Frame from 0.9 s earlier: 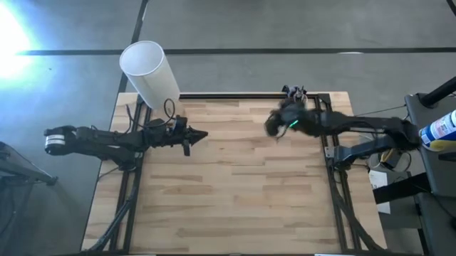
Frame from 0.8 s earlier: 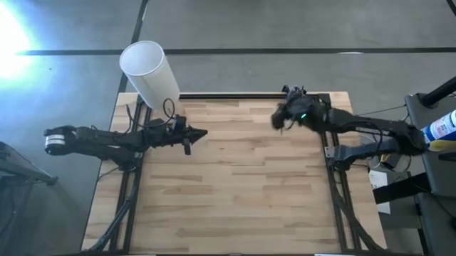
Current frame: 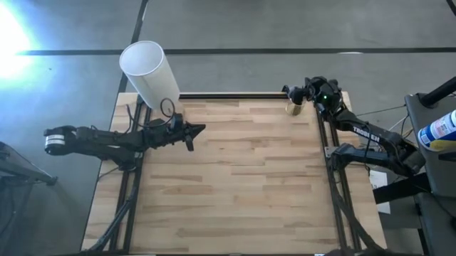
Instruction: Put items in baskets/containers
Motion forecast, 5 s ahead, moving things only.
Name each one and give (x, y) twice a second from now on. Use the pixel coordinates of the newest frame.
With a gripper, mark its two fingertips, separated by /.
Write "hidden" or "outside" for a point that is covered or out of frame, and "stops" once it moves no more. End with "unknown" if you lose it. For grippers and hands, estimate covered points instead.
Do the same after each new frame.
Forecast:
robot's left gripper: (206, 126)/(206, 126) (206, 126)/(206, 126) (206, 127)/(206, 127) (200, 129)/(200, 129) (189, 132)/(189, 132) (181, 132)/(181, 132) stops
robot's right gripper: (305, 79)/(305, 79) (304, 81)/(305, 80) (297, 84)/(301, 83) (277, 108)/(277, 108) (285, 121)/(285, 121) (299, 122)/(299, 122) (299, 126)/(299, 126) (297, 128)/(297, 128) (294, 131)/(294, 130) stops

